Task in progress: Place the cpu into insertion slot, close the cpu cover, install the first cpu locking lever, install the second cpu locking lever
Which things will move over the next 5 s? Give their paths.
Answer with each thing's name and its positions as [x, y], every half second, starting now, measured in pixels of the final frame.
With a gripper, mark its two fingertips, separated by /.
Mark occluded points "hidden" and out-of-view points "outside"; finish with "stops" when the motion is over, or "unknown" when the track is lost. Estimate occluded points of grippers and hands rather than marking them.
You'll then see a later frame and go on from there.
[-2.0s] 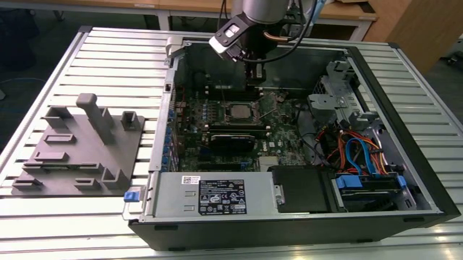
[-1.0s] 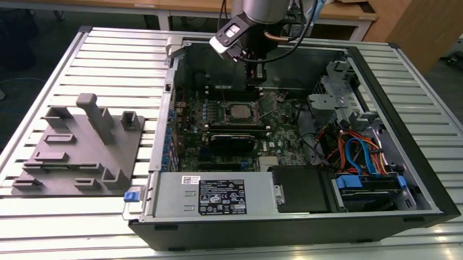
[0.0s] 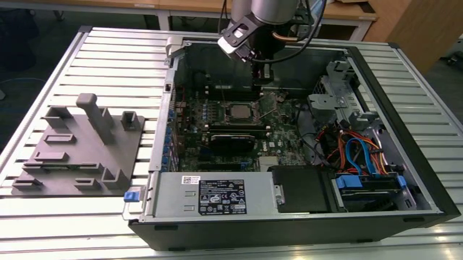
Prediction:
gripper: [254, 94]/[254, 94] [255, 94]/[255, 94] [256, 94]/[256, 94] [257, 94]/[257, 94] [258, 94]/[258, 94] [258, 94]/[258, 94] [258, 94]/[258, 94] [260, 94]/[260, 94] [262, 94]/[262, 94] stops

